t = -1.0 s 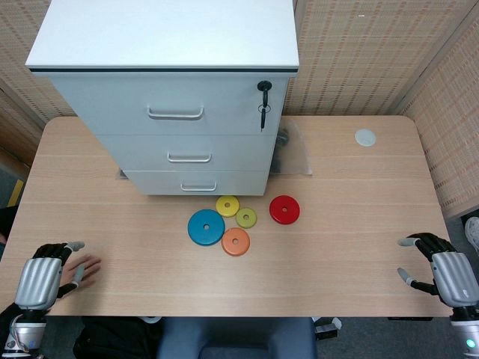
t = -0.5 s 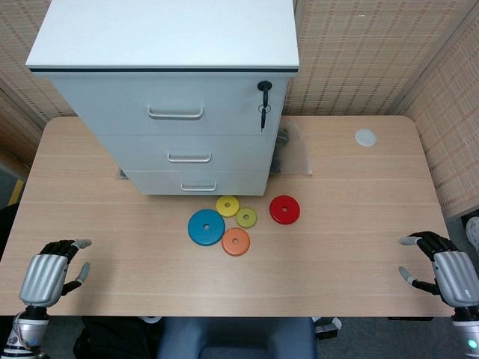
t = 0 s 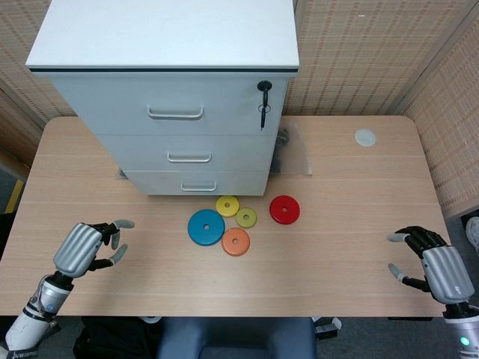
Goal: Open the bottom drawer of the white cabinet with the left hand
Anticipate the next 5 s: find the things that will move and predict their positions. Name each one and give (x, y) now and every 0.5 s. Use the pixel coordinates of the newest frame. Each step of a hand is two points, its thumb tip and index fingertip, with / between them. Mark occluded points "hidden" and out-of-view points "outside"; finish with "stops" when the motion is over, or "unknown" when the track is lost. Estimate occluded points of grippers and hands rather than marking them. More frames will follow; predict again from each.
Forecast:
white drawer with handle: (196, 182) (196, 182) (196, 182) (196, 182) (196, 182) (196, 183) (196, 186) (195, 192) (195, 197) (195, 202) (195, 207)
left robot hand: (126, 245)/(134, 224) (169, 227)/(189, 206) (194, 213)/(215, 193) (197, 206)/(215, 186) (194, 204)/(212, 185) (190, 204)/(208, 186) (190, 209)/(206, 193) (189, 221)/(207, 206) (186, 230)/(204, 215) (185, 244)/(203, 227) (186, 255)/(205, 239)
right robot hand: (389, 265)/(387, 238) (392, 263)/(390, 236) (393, 261)/(391, 235) (395, 261)/(393, 234) (397, 261)/(395, 235) (396, 265)/(394, 238) (396, 266)/(394, 240) (397, 266)/(395, 239) stops

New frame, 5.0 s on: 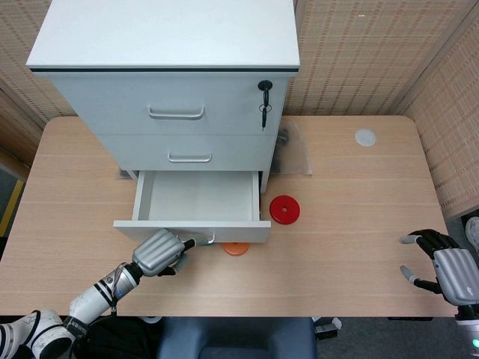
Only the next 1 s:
left robot hand: (186, 255)/(205, 239) (165, 254)/(184, 243) (111, 243)/(120, 245)

